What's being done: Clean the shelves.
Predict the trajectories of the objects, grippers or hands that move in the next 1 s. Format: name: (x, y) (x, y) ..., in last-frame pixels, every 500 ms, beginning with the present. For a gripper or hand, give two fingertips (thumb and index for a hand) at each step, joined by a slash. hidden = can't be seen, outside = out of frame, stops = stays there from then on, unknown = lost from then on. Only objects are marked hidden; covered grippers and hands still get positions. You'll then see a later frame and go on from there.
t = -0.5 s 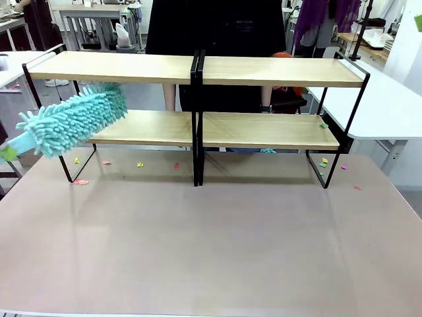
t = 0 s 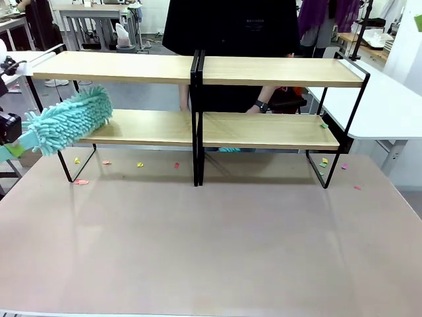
teal chenille duster with green-trimmed handle: (62, 124) (49, 127) (41, 122)
teal duster with blue handle: (231, 137) (185, 128) (185, 126)
robot gripper: (12, 143)/(17, 155) (2, 148)/(5, 158) outside
human hand on the left: (189, 127)/(186, 134) (190, 117)/(186, 124) (189, 116)/(185, 123)
human hand on the right: (239, 122)/(241, 128) (212, 103)/(215, 111) (206, 99)/(209, 108)

